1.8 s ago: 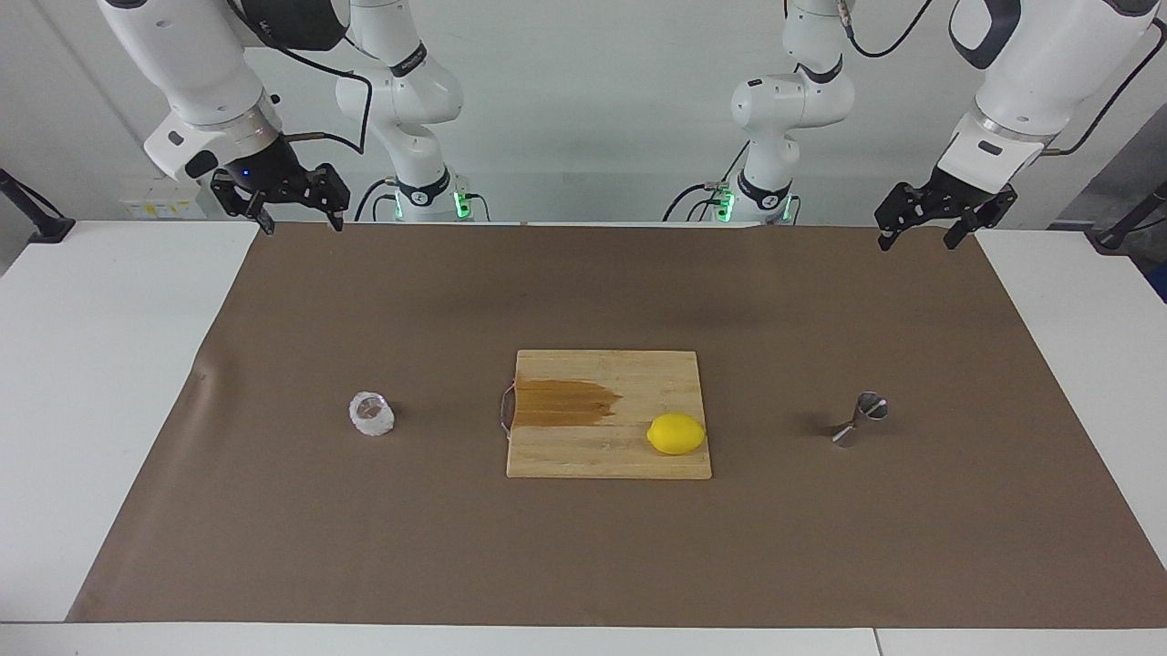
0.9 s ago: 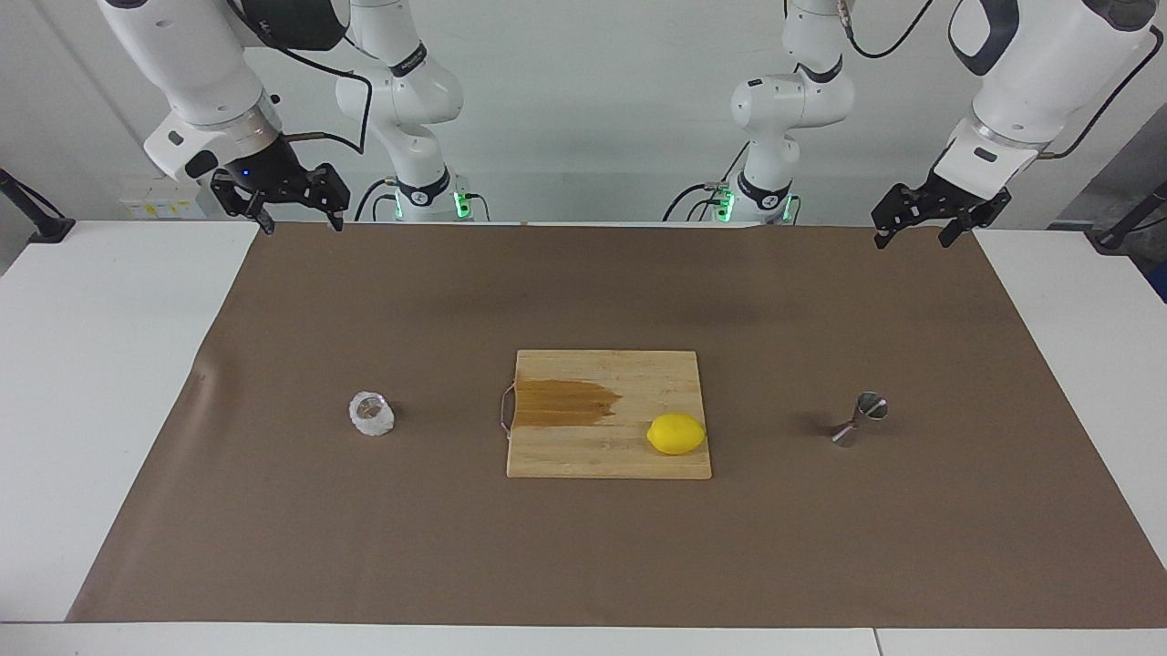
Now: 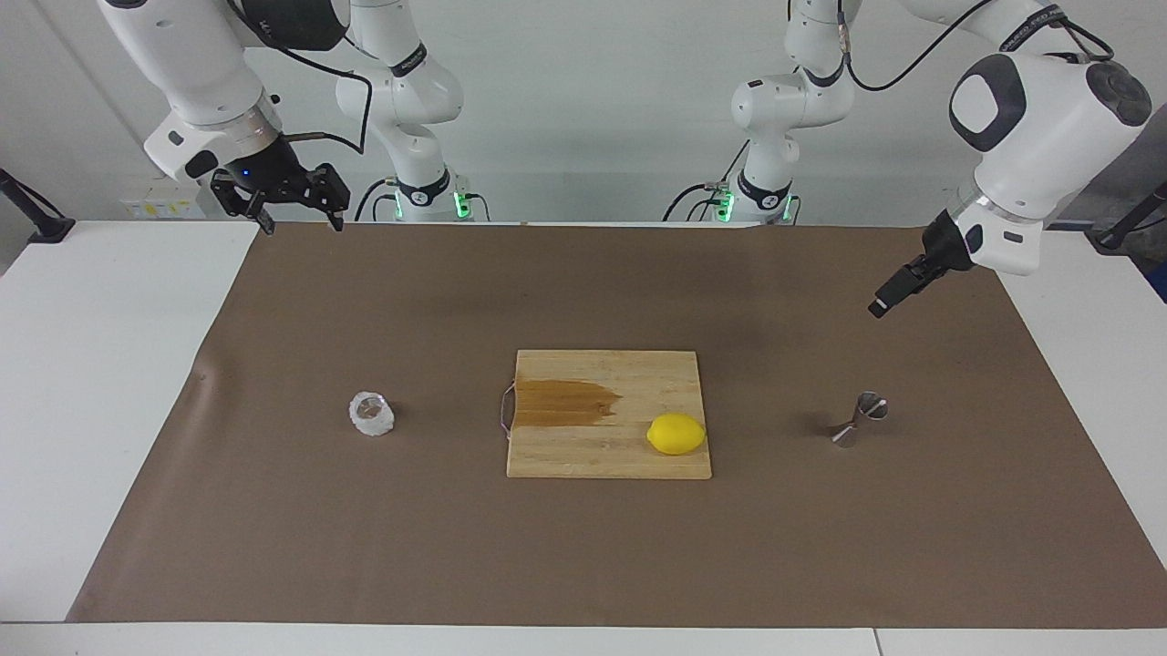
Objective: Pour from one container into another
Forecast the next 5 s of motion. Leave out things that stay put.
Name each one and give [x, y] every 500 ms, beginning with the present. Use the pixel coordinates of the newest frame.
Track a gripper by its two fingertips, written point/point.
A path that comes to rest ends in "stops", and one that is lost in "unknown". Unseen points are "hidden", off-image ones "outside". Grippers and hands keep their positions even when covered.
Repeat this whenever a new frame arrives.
robot's left gripper: [892, 333]/[908, 301] [914, 358]/[895, 315] [930, 378]/[886, 335] [929, 382]/[878, 345] [929, 390]/[875, 358] [903, 402]/[849, 376] [912, 411]/[857, 390] [909, 417]/[853, 398] [911, 424]/[856, 406] stops

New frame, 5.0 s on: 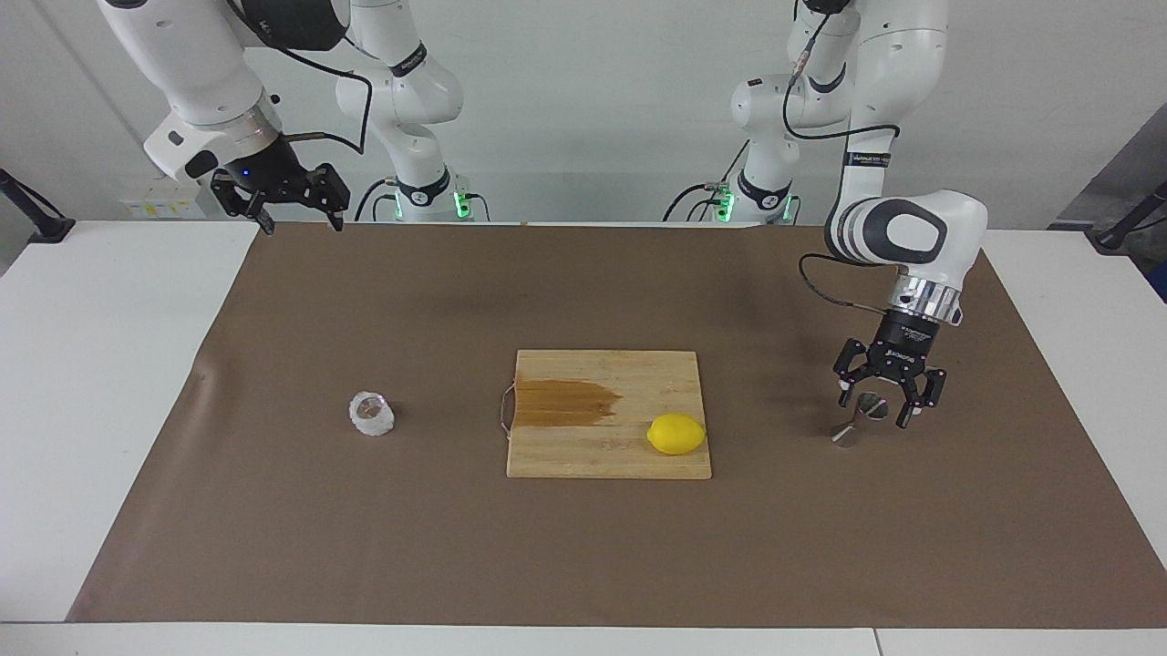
metal jigger: [859, 419] [859, 419] [859, 419] [859, 419] [860, 419] [861, 418] [863, 408] [862, 408] [855, 402] [838, 399] [771, 386]
robot's left gripper: [903, 427]/[849, 408] [899, 428]/[852, 412] [897, 428]/[853, 414] [895, 428]/[852, 413] [897, 428]/[855, 414] [891, 428]/[860, 418] [879, 426]/[868, 423] [879, 427]/[869, 424] [868, 428]/[867, 427] [848, 428]/[847, 428] [768, 413]/[768, 413]

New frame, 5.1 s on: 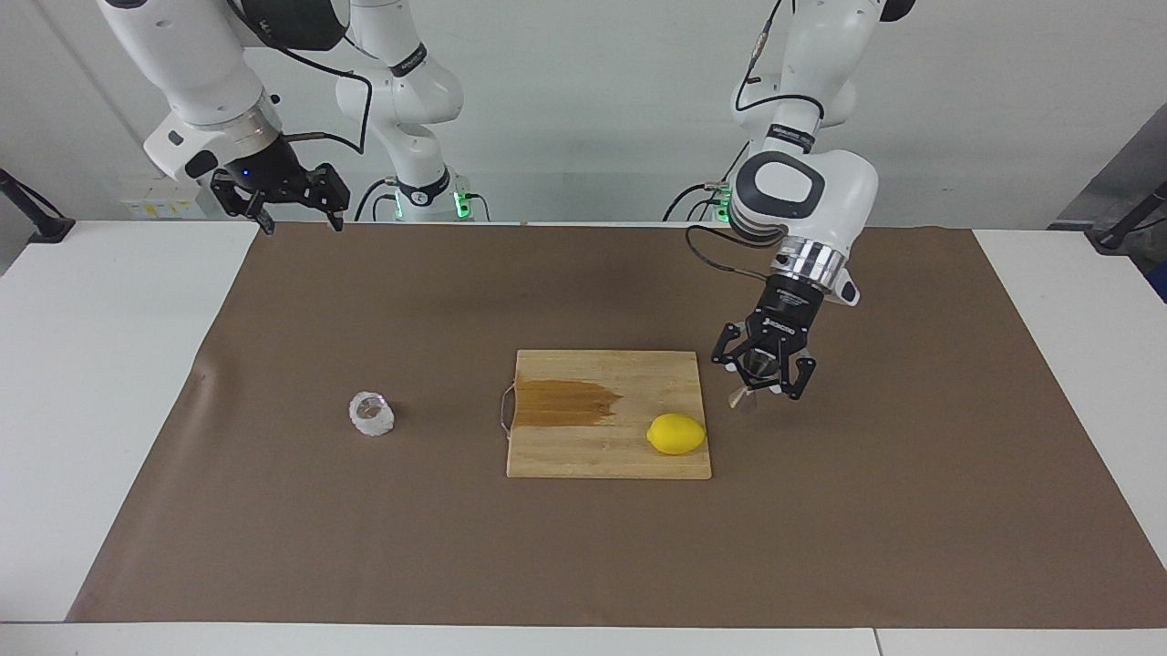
metal jigger: [751, 383] [677, 359] [658, 358] [638, 368] [598, 381] [590, 388] [583, 393] [576, 403] [577, 403] [586, 404] [592, 405]
robot's left gripper: [748, 405]/[748, 405] [668, 376]/[668, 376] [648, 374]/[648, 374] [624, 386]/[624, 386] [576, 397]/[576, 397] [560, 404]/[558, 403] [557, 407]/[555, 405] [558, 409]/[553, 405] [559, 410]/[552, 404] [566, 415]/[546, 398] [584, 420]/[541, 387]

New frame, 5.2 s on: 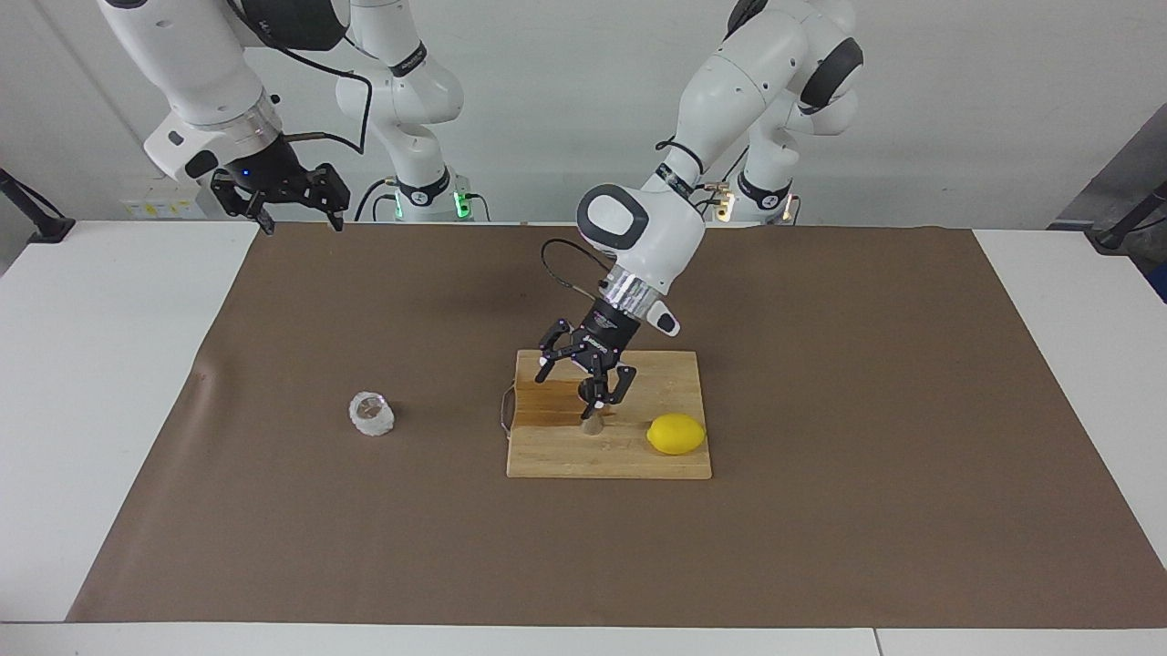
robot's left gripper: [584, 420]/[541, 387] [592, 416]/[544, 382] [589, 409]/[549, 370] [600, 402]/[582, 360] [658, 389]/[658, 350] [741, 390]/[752, 353] [833, 391]/[856, 360] [877, 354]/[928, 343] [880, 259]/[944, 260] [867, 253]/[930, 255] [868, 254]/[930, 255]
robot's right gripper: [273, 229]/[337, 225] [273, 229]/[337, 225] [268, 228]/[332, 225] [227, 230]/[293, 218] [174, 274]/[239, 246] [243, 361]/[284, 316] [310, 407]/[336, 359] [344, 423]/[364, 376] [353, 430]/[371, 384] [371, 438]/[387, 392] [370, 443]/[386, 398]

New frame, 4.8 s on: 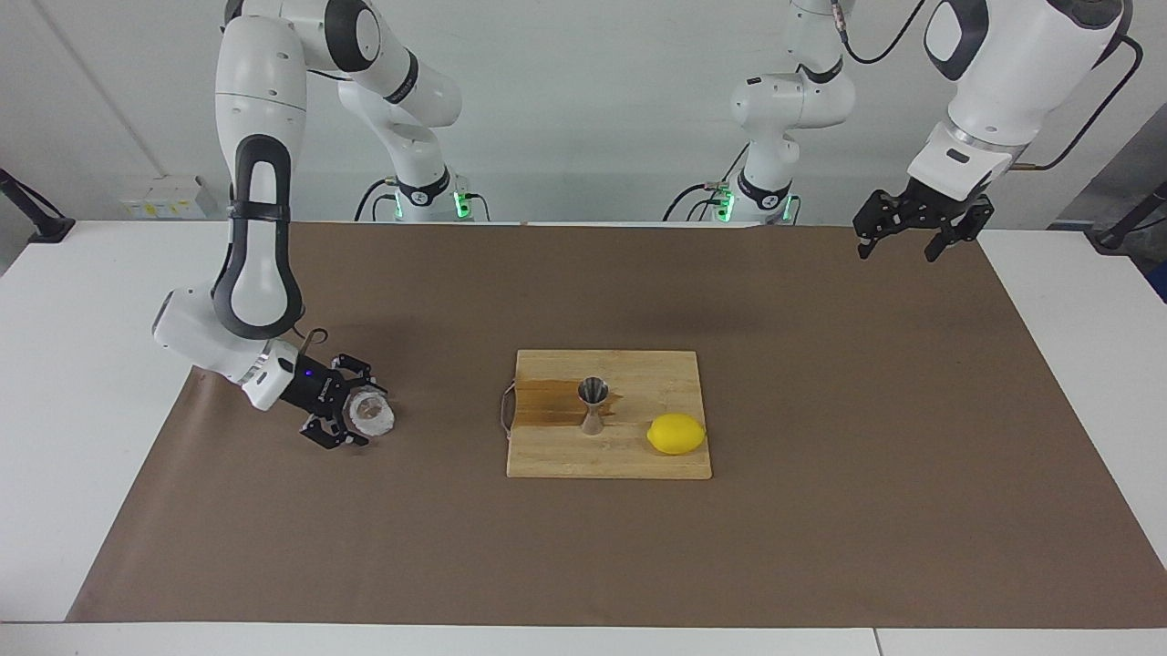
small clear glass: [372, 414] [372, 412] [391, 415] [450, 389] [502, 370] [533, 370] [554, 378] [564, 392] stops
robot's right gripper: [367, 442]/[384, 397] [378, 437]/[389, 406] [399, 437]/[407, 411] [460, 406]/[469, 379] [507, 394]/[513, 367] [531, 398]/[539, 372] [551, 406]/[559, 381] [560, 421]/[564, 397] stops

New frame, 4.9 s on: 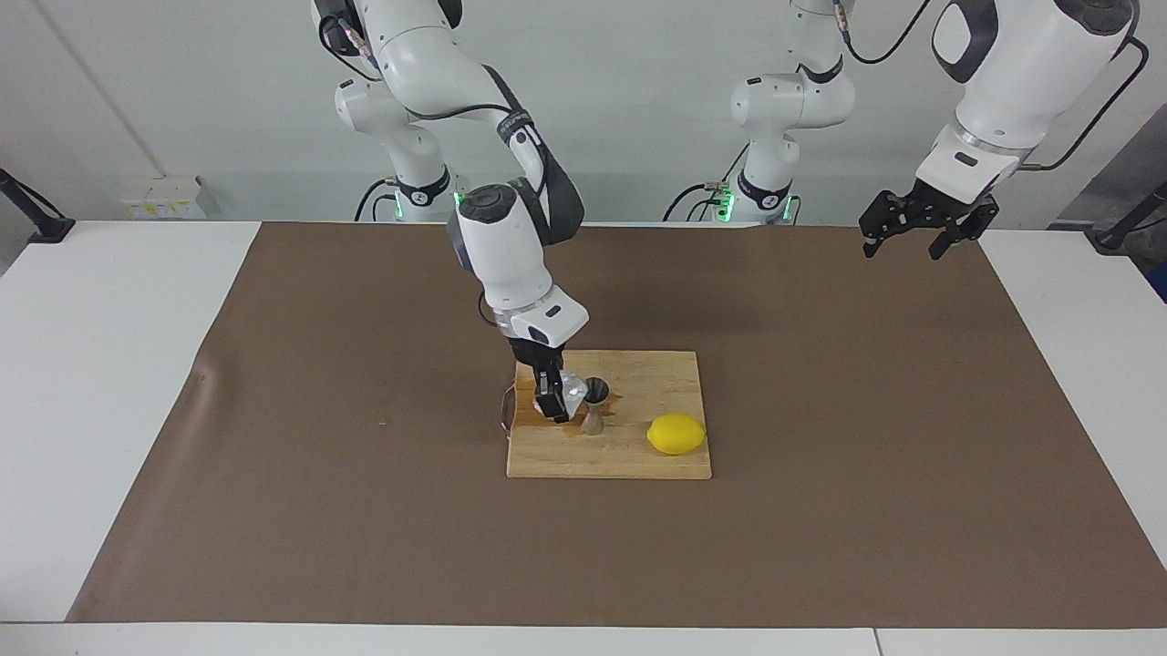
small clear glass: [567, 394] [565, 395] [565, 395] [565, 395] [565, 395] [566, 395] [569, 394] [554, 400] [495, 413] [417, 411] [389, 406]
robot's right gripper: [562, 421]/[562, 399] [562, 422]/[561, 401] [561, 422]/[560, 401] [561, 422]/[560, 401] [557, 424]/[558, 402] [560, 423]/[562, 401] [564, 421]/[567, 399] [552, 427]/[555, 404] [504, 440]/[509, 416] [418, 436]/[428, 411] [383, 428]/[392, 405]

